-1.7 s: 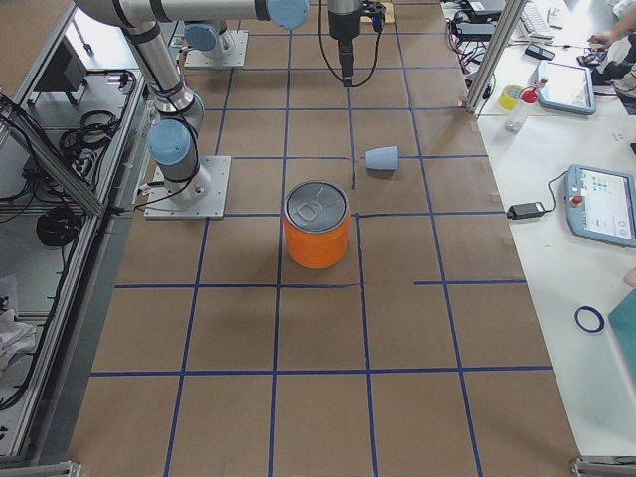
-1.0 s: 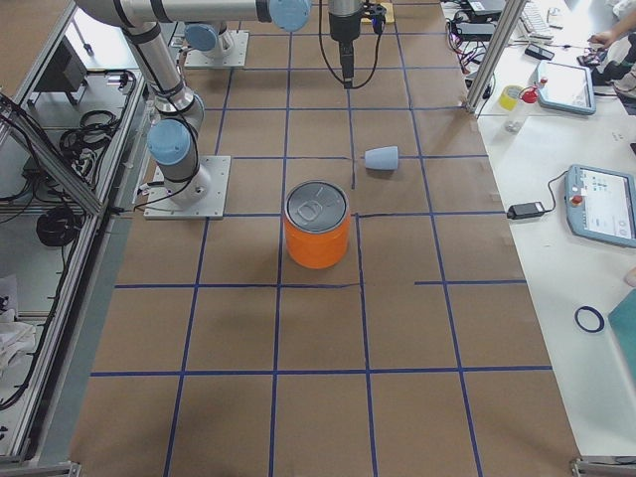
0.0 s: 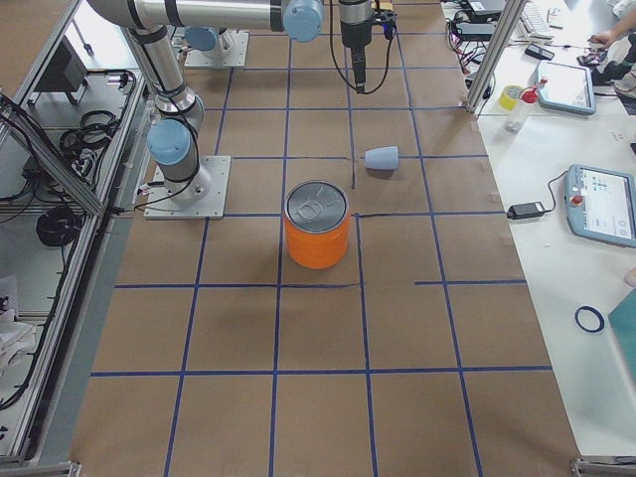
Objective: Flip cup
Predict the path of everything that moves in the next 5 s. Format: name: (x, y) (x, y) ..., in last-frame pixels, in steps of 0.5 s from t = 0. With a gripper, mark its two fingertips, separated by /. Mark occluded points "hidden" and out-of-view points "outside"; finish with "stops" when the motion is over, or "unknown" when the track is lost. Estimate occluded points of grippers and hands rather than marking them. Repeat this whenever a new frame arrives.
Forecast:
robot's right gripper: (360, 75)/(361, 93) (371, 87)/(373, 105) (380, 99)/(382, 117) (384, 106)/(386, 124) (390, 112)/(392, 130) (391, 113)/(393, 131) (397, 118)/(399, 137) (393, 125)/(395, 143) (389, 129)/(391, 147) (390, 133)/(392, 151) (390, 137)/(392, 154)

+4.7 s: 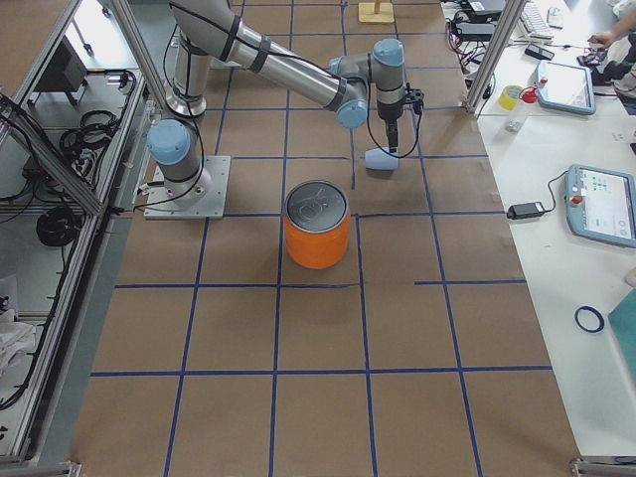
light blue cup: (382, 158) (382, 158) (382, 158) (382, 158) (382, 158) (382, 158) (383, 154) (384, 149) (382, 138) (374, 117) (363, 104)
robot's right gripper: (390, 134)/(393, 152) (387, 139)/(390, 157) (387, 144)/(389, 162) (388, 148)/(390, 166) (388, 151)/(391, 169) (388, 152)/(390, 170) (387, 156)/(388, 169) (390, 158)/(390, 164) (390, 141)/(391, 146) (380, 120)/(382, 124) (368, 104)/(372, 108)

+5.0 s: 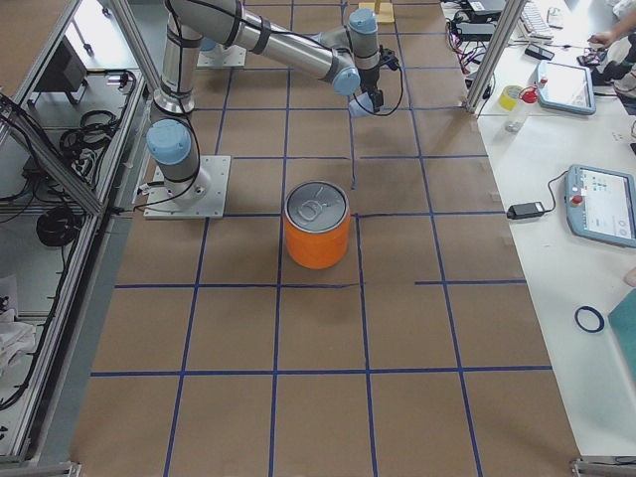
light blue cup: (364, 104) (359, 100) (355, 95) (351, 91) (350, 90) stops
robot's left gripper: outside outside outside outside outside outside outside outside outside (344, 20)/(346, 29) (351, 47)/(353, 52)
robot's right gripper: (369, 105)/(373, 109) (354, 90)/(360, 93) (347, 85)/(354, 86) (346, 88)/(353, 87) (347, 89)/(354, 88) (343, 86)/(362, 84) (348, 80)/(372, 80) (356, 79)/(381, 84) (360, 78)/(383, 87) (362, 79)/(380, 93) (366, 78)/(378, 94)

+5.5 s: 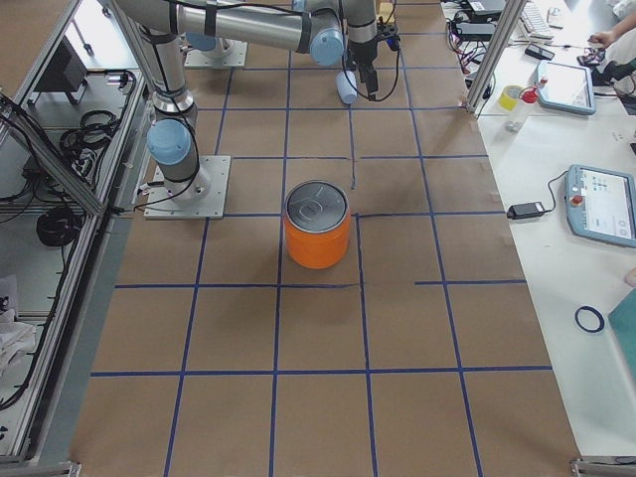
light blue cup: (347, 87) (348, 88) (349, 87) (359, 65) (368, 44) (378, 33) (385, 27) (385, 34) (378, 36) stops
robot's left gripper: (350, 68)/(354, 71) (348, 78)/(354, 79) (353, 77)/(355, 77) (368, 55)/(368, 55) (372, 36)/(372, 37) (379, 26)/(379, 26) (389, 27)/(389, 28) (388, 33)/(388, 34) (381, 34)/(381, 34) (377, 35)/(378, 36) (380, 19)/(382, 27)
robot's right gripper: (365, 84)/(372, 100) (362, 85)/(366, 102) (330, 69)/(333, 86) (332, 73)/(330, 90) (331, 69)/(326, 86) (323, 64)/(317, 80) (323, 60)/(317, 77) (334, 49)/(330, 67) (360, 43)/(358, 63) (365, 45)/(363, 65) (364, 48)/(362, 68)

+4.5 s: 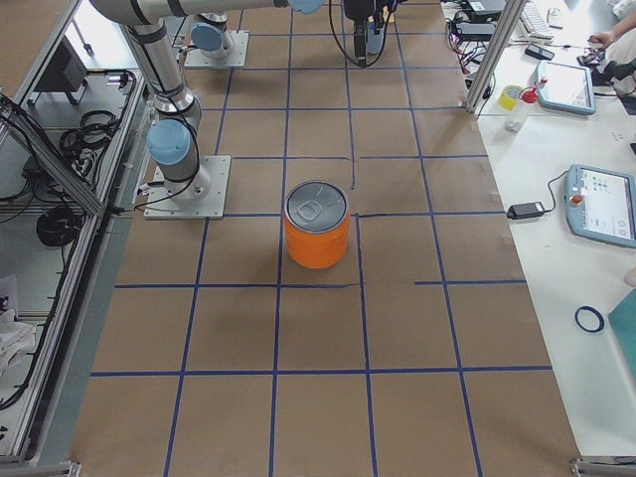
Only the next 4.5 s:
robot's left gripper: (378, 35)/(378, 36) (380, 17)/(382, 26) outside outside outside outside outside outside outside outside

